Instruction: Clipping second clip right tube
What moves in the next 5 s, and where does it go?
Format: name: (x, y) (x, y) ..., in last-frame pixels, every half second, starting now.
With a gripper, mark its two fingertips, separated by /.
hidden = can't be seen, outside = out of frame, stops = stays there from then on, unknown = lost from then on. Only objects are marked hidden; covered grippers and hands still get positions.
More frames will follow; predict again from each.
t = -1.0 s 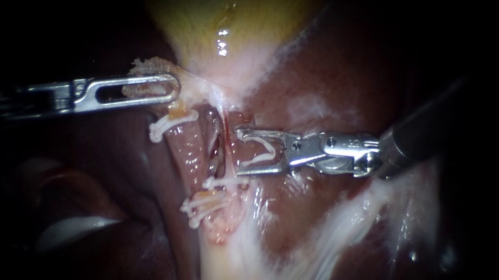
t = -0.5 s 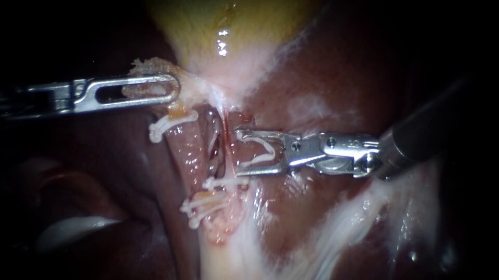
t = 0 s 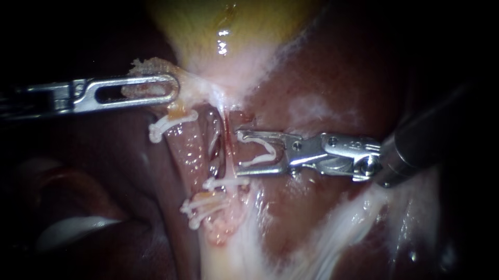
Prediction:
white surgical clip: (258, 150) (258, 155) (258, 159) (260, 160) (259, 162) (249, 165) (240, 168) (236, 169) (235, 170) (232, 177) (233, 178)
right gripper: (235, 131)/(235, 173) (235, 138)/(233, 179) (235, 143)/(232, 183) (237, 145)/(233, 184) (236, 145)/(232, 185) (226, 149)/(222, 188) (216, 153)/(212, 191) (214, 155)/(209, 193) (213, 156)/(207, 194) (207, 166)/(207, 202) (207, 166)/(207, 202)

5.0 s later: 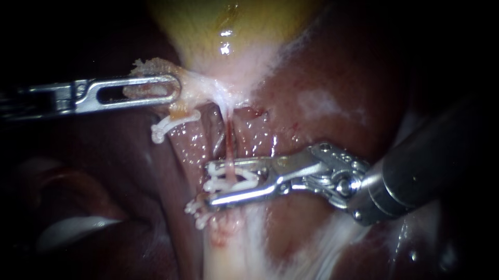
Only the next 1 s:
right gripper: (207, 166)/(207, 202) (205, 178)/(207, 193) (205, 181)/(208, 192)

